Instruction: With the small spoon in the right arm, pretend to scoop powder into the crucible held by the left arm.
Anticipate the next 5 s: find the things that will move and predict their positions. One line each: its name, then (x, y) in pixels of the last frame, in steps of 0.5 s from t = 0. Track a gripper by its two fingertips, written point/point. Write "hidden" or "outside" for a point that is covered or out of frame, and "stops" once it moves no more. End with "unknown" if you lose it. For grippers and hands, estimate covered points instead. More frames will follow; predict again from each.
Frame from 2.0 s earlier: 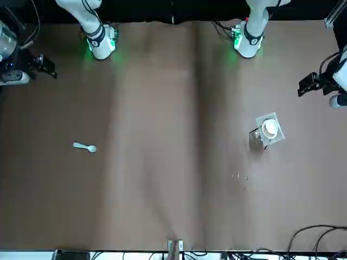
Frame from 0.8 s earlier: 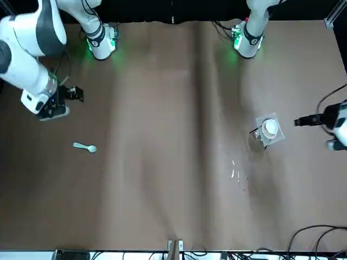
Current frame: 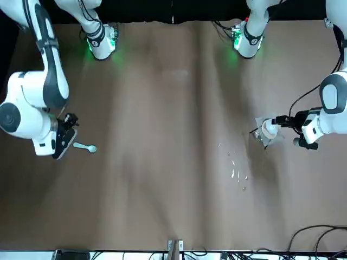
small pale green spoon: (85, 147) (85, 147) (85, 147) (85, 147) (85, 147) (85, 147) (85, 147) (85, 148) (86, 147) (94, 145) (119, 138)
small white crucible: (271, 127) (271, 127) (271, 127) (270, 127) (269, 126) (265, 127) (254, 129) (230, 128) (217, 127) (217, 130) (219, 132)
left gripper: (77, 126)/(78, 119) (67, 139)/(68, 133) (65, 144)/(67, 137) (67, 146)/(69, 139) (72, 147)/(73, 141) (74, 147)/(75, 142) (75, 147)/(76, 143) (76, 149)/(76, 145) (77, 148)/(78, 145) (85, 144)/(86, 141) (111, 135)/(113, 133)
right gripper: (272, 120)/(272, 124) (271, 122)/(271, 126) (270, 123)/(270, 127) (270, 123)/(271, 127) (272, 124)/(272, 127) (267, 125)/(268, 129) (255, 127)/(256, 130) (231, 125)/(232, 128) (219, 124)/(219, 128) (219, 126)/(219, 130) (220, 128)/(221, 132)

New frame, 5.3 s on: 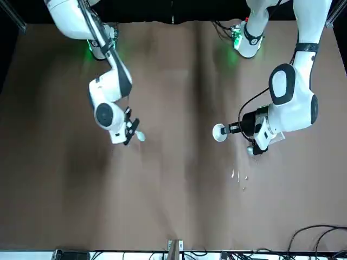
small pale green spoon: (136, 133) (157, 127) (176, 121) (177, 125) (176, 130) (173, 135) (171, 136) (163, 128) (164, 107) (175, 89) (186, 93)
small white crucible: (220, 133) (219, 132) (219, 132) (219, 132) (219, 132) (219, 133) (219, 133) (216, 132) (209, 131) (202, 131) (199, 130)
left gripper: (128, 130)/(130, 128) (151, 122)/(154, 121) (172, 116)/(175, 115) (174, 121)/(176, 119) (173, 125)/(175, 124) (169, 128)/(172, 127) (166, 128)/(170, 127) (159, 118)/(162, 117) (159, 95)/(162, 94) (170, 79)/(173, 77) (180, 83)/(183, 81)
right gripper: (221, 129)/(222, 133) (220, 129)/(221, 132) (220, 129)/(220, 132) (220, 129)/(220, 132) (220, 129)/(220, 132) (220, 129)/(220, 133) (220, 129)/(220, 133) (217, 129)/(218, 132) (210, 127)/(210, 131) (203, 128)/(204, 131) (200, 127)/(201, 130)

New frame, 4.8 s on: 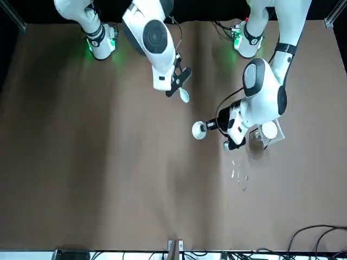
small pale green spoon: (181, 89) (192, 98) (194, 102) (196, 104) (197, 107) (198, 111) (198, 111) (181, 114) (141, 130) (106, 146) (86, 150)
small white crucible: (199, 131) (198, 129) (198, 129) (198, 129) (198, 130) (199, 130) (200, 131) (205, 134) (229, 136) (255, 135) (273, 134)
left gripper: (175, 79)/(178, 77) (186, 87)/(189, 86) (188, 90)/(191, 89) (190, 92)/(193, 90) (191, 92)/(194, 91) (193, 95)/(197, 95) (193, 95)/(197, 95) (175, 98)/(179, 97) (134, 116)/(138, 115) (98, 138)/(101, 136) (77, 148)/(79, 145)
right gripper: (201, 127)/(202, 130) (200, 126)/(201, 129) (200, 126)/(201, 129) (200, 126)/(201, 129) (200, 126)/(201, 130) (200, 127)/(201, 130) (201, 127)/(202, 131) (206, 130)/(207, 134) (230, 133)/(231, 136) (256, 132)/(256, 135) (273, 131)/(274, 134)

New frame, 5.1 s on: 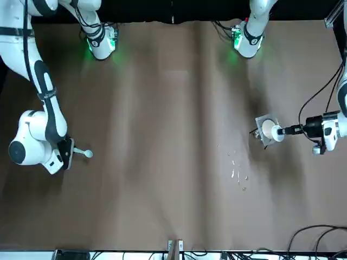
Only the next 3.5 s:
left gripper: (72, 151)/(73, 148) (74, 152)/(75, 148) (75, 152)/(76, 148) (74, 151)/(75, 145) (71, 143)/(72, 136) (71, 126)/(71, 120) (70, 109)/(70, 103) (70, 100)/(70, 95)
right gripper: (278, 131)/(278, 134) (273, 130)/(273, 133) (271, 130)/(271, 133) (271, 129)/(272, 133) (271, 130)/(272, 135) (272, 134)/(273, 140) (273, 139)/(274, 145) (274, 141)/(275, 148)

